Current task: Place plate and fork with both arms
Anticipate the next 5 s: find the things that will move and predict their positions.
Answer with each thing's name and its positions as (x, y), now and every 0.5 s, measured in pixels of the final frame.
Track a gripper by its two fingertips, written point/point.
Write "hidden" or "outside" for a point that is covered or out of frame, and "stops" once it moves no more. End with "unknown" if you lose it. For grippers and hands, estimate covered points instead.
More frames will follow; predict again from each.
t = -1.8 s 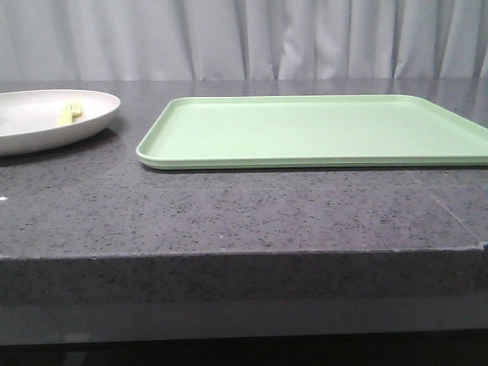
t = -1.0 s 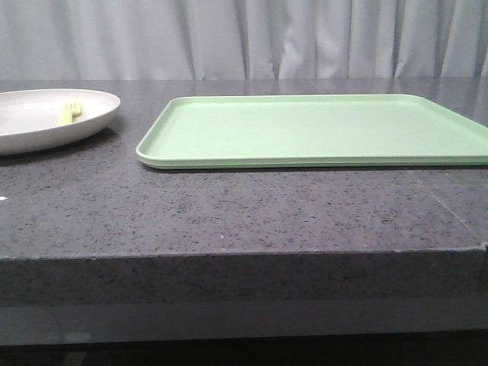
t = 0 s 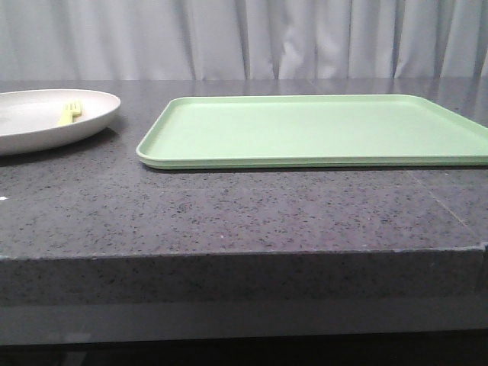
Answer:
pale pink plate: (32, 122) (32, 122) (32, 122) (32, 122) (32, 122) (33, 121) (42, 114) (85, 82) (180, 52) (254, 77) (272, 96)
yellow fork: (69, 114) (69, 114) (69, 114) (69, 114) (69, 114) (69, 114) (78, 115) (128, 91) (228, 57) (293, 80) (308, 97)
pale green spoon: hidden hidden hidden hidden hidden hidden hidden (44, 68) (143, 43) (211, 71) (228, 90)
robot's left gripper: outside outside outside outside outside outside outside outside (97, 44)/(99, 42) (184, 86)/(186, 85) (206, 122)/(208, 121)

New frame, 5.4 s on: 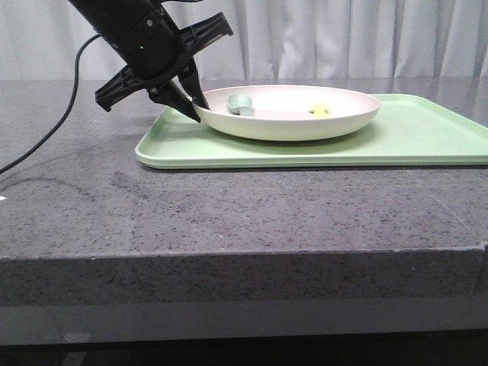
robot's left gripper: (205, 122)/(210, 119) (181, 67)/(215, 48) outside outside outside outside outside stops
robot's right gripper: outside outside outside outside outside outside (353, 50)/(413, 52) (318, 84)/(372, 84) (315, 109)/(349, 109) (323, 115)/(356, 115) (327, 119)/(351, 119)

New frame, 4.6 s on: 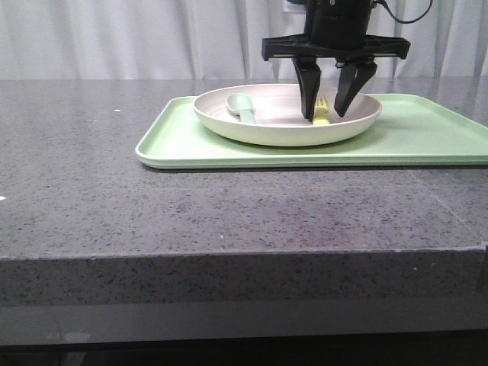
yellow fork: (321, 114) (322, 115) (320, 115) (327, 104) (363, 67) (432, 84) (446, 121) (440, 120) (439, 130) stops
robot's right gripper: (325, 115)/(355, 115) (326, 120)/(350, 119) (329, 119)/(343, 120) (332, 108)/(345, 108) (367, 53)/(381, 52) (448, 89)/(464, 89) (455, 123)/(471, 123) (448, 121)/(463, 122) (446, 133)/(462, 134) (441, 120)/(476, 121) outside

